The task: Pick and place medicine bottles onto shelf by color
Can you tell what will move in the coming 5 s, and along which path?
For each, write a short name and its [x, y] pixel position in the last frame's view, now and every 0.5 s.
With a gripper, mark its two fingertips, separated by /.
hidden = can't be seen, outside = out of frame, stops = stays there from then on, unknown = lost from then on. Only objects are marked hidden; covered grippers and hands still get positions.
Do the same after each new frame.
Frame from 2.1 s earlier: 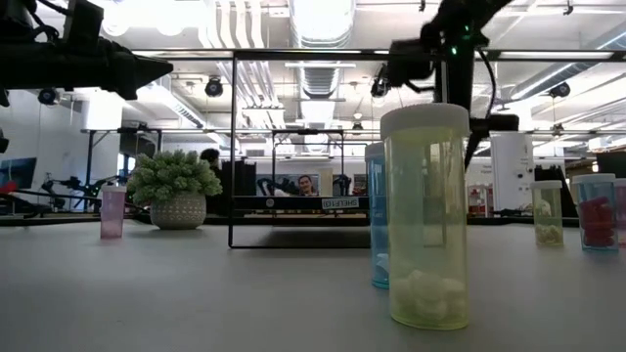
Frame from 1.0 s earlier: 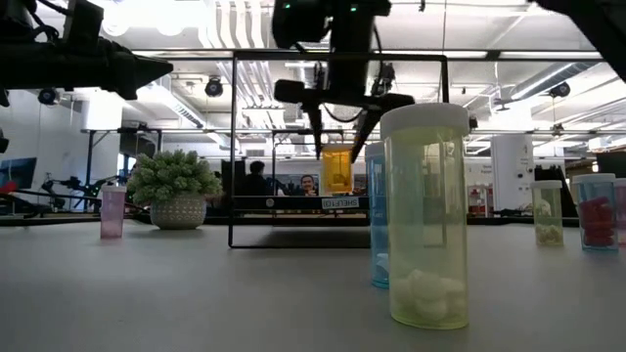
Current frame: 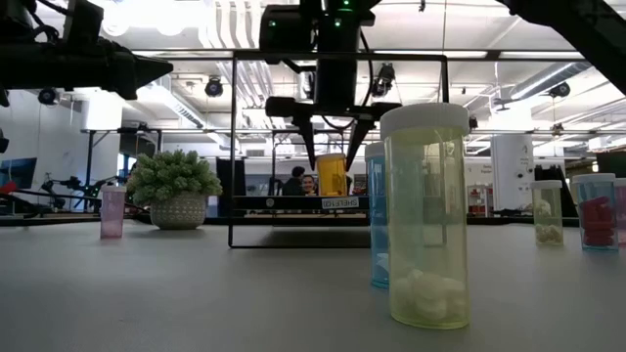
blue bottle with red pills: [597, 212] [597, 212] [597, 212] [597, 212] [597, 212] [597, 212] [597, 212] [597, 212] [597, 212] [596, 205] [555, 161]
robot's right gripper: [317, 167]/[347, 169] [316, 167]/[345, 169] [310, 164]/[356, 166] [339, 105]/[392, 109] [424, 101]/[493, 97] [510, 130]/[615, 117] [542, 169]/outside [553, 194]/outside [569, 203]/outside [581, 203]/[616, 206] [550, 150]/[580, 149]

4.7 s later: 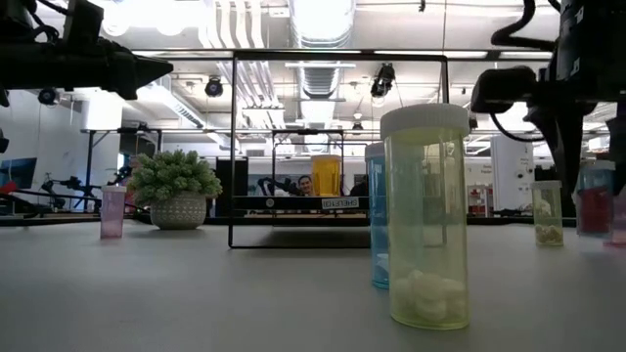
blue bottle with red pills: [595, 199] [528, 135] [448, 143] [401, 152] [354, 161] [333, 165] [331, 168] stops
robot's right gripper: [576, 190]/[614, 192] [512, 131]/[537, 131] [438, 141]/[457, 141] [359, 159]/[377, 159] [338, 165]/[355, 165] [326, 157]/[344, 158] [325, 160]/[343, 161] stops

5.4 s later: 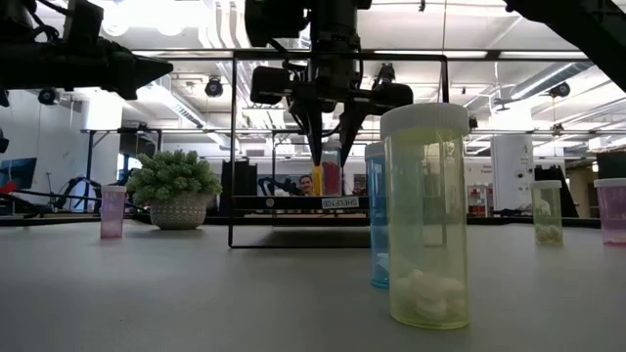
pink pill bottle: [613, 212] [613, 212] [613, 212] [613, 212] [613, 212] [613, 212] [613, 212] [613, 212] [602, 212] [591, 212] [543, 203]
robot's right gripper: [323, 161]/[342, 163] [316, 159]/[350, 161] [335, 111]/[371, 114] [411, 98]/[448, 95] [530, 122]/[590, 111] [585, 147]/outside [596, 164]/outside [596, 182]/outside [586, 198]/outside [595, 199]/[624, 199] [532, 191]/[555, 191]

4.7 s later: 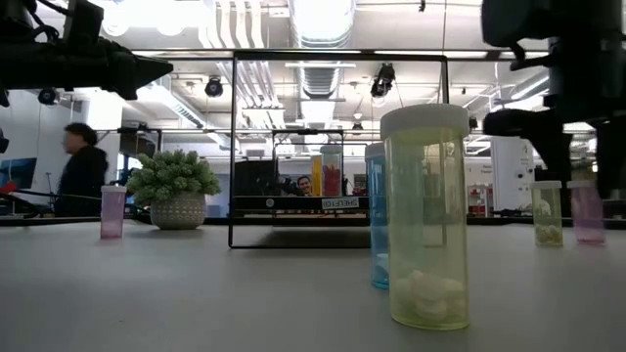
pink pill bottle: [587, 212] [515, 198] [442, 186] [411, 188] [379, 190] [367, 189] [359, 188] [354, 188] stops
robot's right gripper: [572, 197]/[606, 198] [506, 184]/[527, 184] [435, 169]/[452, 170] [390, 169]/[404, 169] [371, 173]/[384, 173] [360, 172]/[372, 172] [353, 176]/[364, 177] [348, 176]/[360, 177] [347, 180]/[358, 181] [344, 181]/[359, 182] [341, 176]/[360, 178]

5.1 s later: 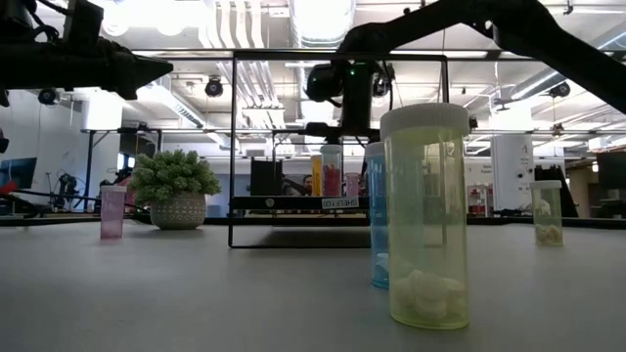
robot's right gripper: [342, 173]/[362, 175] [355, 146]/[376, 147] [379, 113]/[403, 113] [458, 107]/[494, 104] [516, 133]/[557, 131] [535, 178]/[573, 178] [528, 185]/[568, 187] [525, 178]/[566, 181] [525, 189]/[564, 190] [531, 195]/[553, 196] [530, 193]/[553, 194]

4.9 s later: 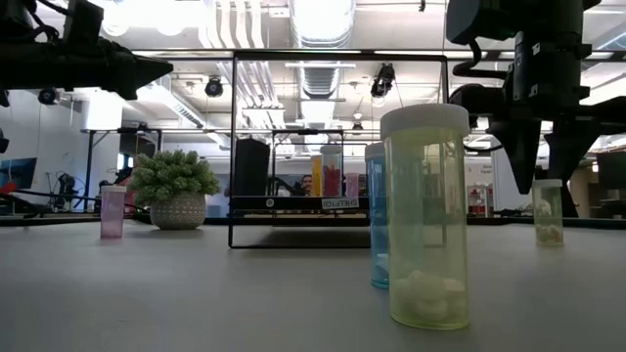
small yellow pill bottle: [549, 212] [500, 186] [458, 178] [422, 180] [385, 183] [367, 185] [359, 185] stops
robot's right gripper: [530, 194]/[555, 195] [495, 170]/[514, 172] [443, 158]/[459, 159] [392, 166]/[406, 167] [376, 170]/[389, 171] [360, 173]/[372, 174] [350, 176]/[362, 176] [349, 174]/[362, 174] [348, 174]/[360, 174] [346, 174]/[365, 174] [357, 151]/[383, 151]

